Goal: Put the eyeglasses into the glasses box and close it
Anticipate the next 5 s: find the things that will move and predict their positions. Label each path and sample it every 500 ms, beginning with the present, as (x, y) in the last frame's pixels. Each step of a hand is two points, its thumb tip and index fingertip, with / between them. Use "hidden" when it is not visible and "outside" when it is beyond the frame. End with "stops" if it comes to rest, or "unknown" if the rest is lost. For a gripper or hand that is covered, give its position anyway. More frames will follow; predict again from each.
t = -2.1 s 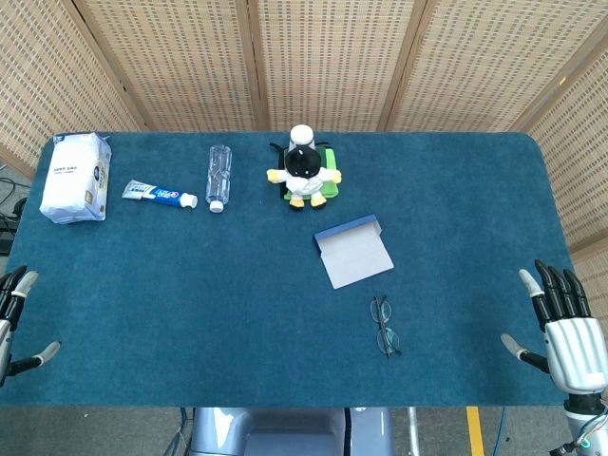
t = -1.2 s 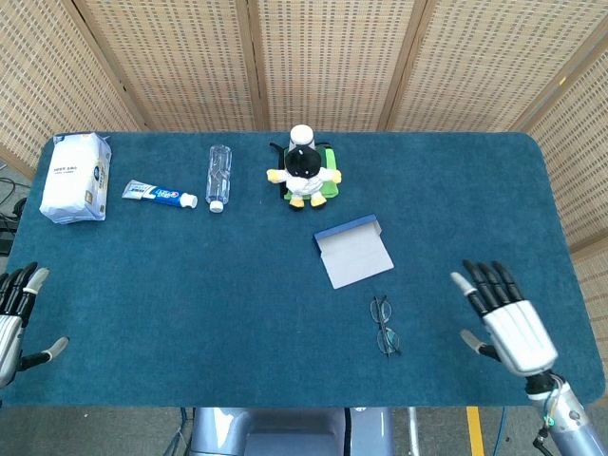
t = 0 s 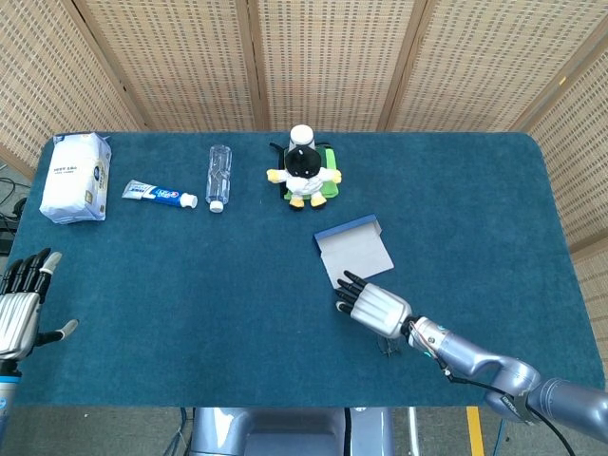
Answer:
thin-framed eyeglasses: (385, 326) (385, 326) (390, 327) (395, 328) (396, 328) (396, 328) (396, 328) (396, 327) (394, 324) (384, 312) (366, 283)
left robot hand: (76, 322)/(60, 254) (78, 322)/(63, 254) (80, 324)/(67, 255) (84, 325)/(72, 257) stops
right robot hand: (366, 318)/(337, 304) (376, 316)/(361, 302) (395, 318)/(386, 301) (416, 315)/(412, 299) (407, 321)/(391, 295) (391, 338)/(371, 320) (390, 337)/(375, 322) (389, 335)/(379, 324) (386, 331)/(377, 324) (376, 318)/(367, 310) (357, 288)/(347, 278)

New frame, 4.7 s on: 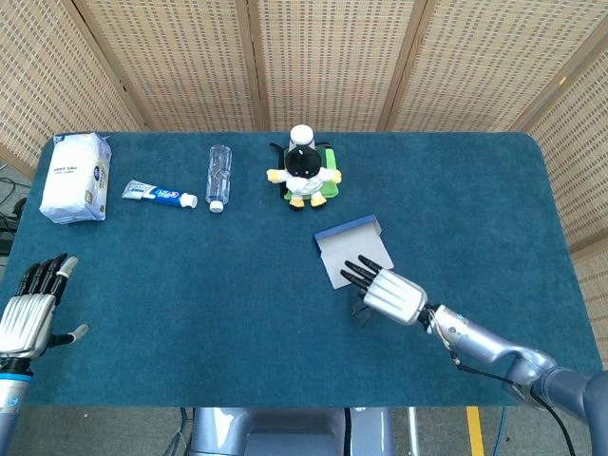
thin-framed eyeglasses: (377, 303) (359, 269) (350, 245) (358, 245) (360, 255) (356, 251) (352, 246) stops
right robot hand: (369, 308)/(360, 298) (350, 275)/(338, 264) (341, 251)/(328, 240) (350, 251)/(337, 239) (351, 261)/(336, 248) (349, 258)/(326, 236) (352, 256)/(316, 218) (357, 260)/(311, 214) (372, 259)/(346, 225) (367, 253)/(345, 224) (361, 247)/(343, 223)

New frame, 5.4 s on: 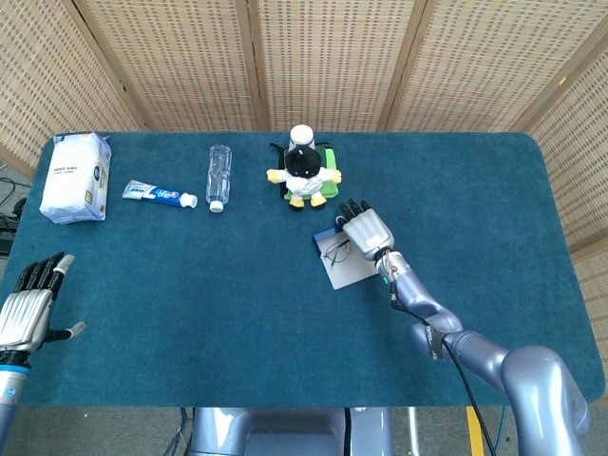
thin-framed eyeglasses: (351, 246) (360, 254) (367, 262) (368, 264) (368, 264) (368, 264) (368, 264) (368, 263) (368, 259) (369, 254) (368, 254)
blue glasses box with grey lining: (353, 252) (362, 263) (367, 272) (368, 275) (368, 275) (368, 275) (368, 275) (368, 274) (368, 268) (368, 258) (370, 253)
right robot hand: (353, 241)/(337, 219) (367, 244)/(357, 223) (378, 246)/(368, 223) (378, 276)/(356, 242) (372, 309)/(342, 271) (366, 313)/(340, 283) (365, 311)/(340, 284) (366, 309)/(342, 284) (368, 302)/(345, 278) (369, 289)/(348, 266) (372, 276)/(355, 254)

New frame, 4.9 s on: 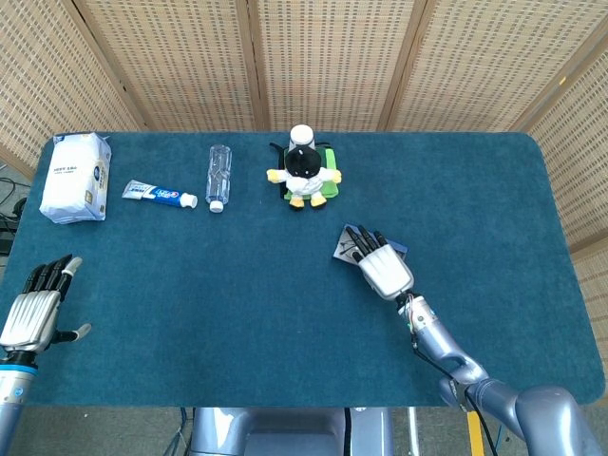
thin-framed eyeglasses: (368, 254) (365, 260) (357, 273) (361, 284) (362, 284) (354, 276) (346, 268) (340, 264) hidden hidden hidden
blue glasses box with grey lining: (370, 253) (367, 260) (360, 273) (362, 286) (364, 288) (356, 279) (348, 269) (341, 262) (338, 258) stops
right robot hand: (371, 276)/(353, 254) (374, 284)/(358, 261) (378, 298)/(361, 273) (382, 311)/(363, 289) (379, 308)/(362, 291) (370, 296)/(351, 280) (359, 284)/(340, 266) (348, 277)/(329, 254) (343, 271)/(321, 241) (342, 269)/(301, 223) (344, 271)/(309, 233)

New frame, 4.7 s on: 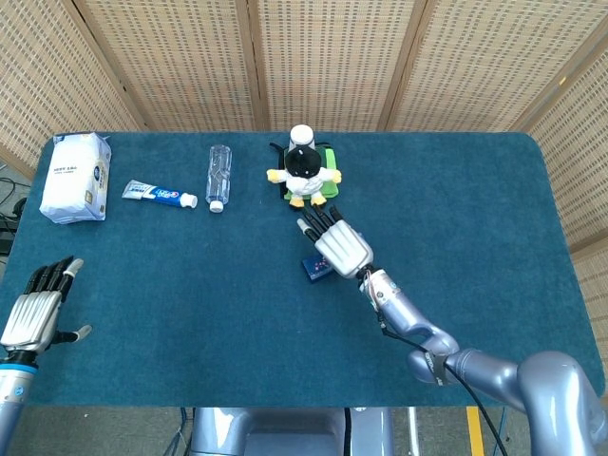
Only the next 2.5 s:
right robot hand: (343, 270)/(298, 220) (345, 271)/(317, 241) (344, 270)/(321, 243) (347, 271)/(325, 246) (356, 280)/(327, 242) (365, 289)/(329, 237)

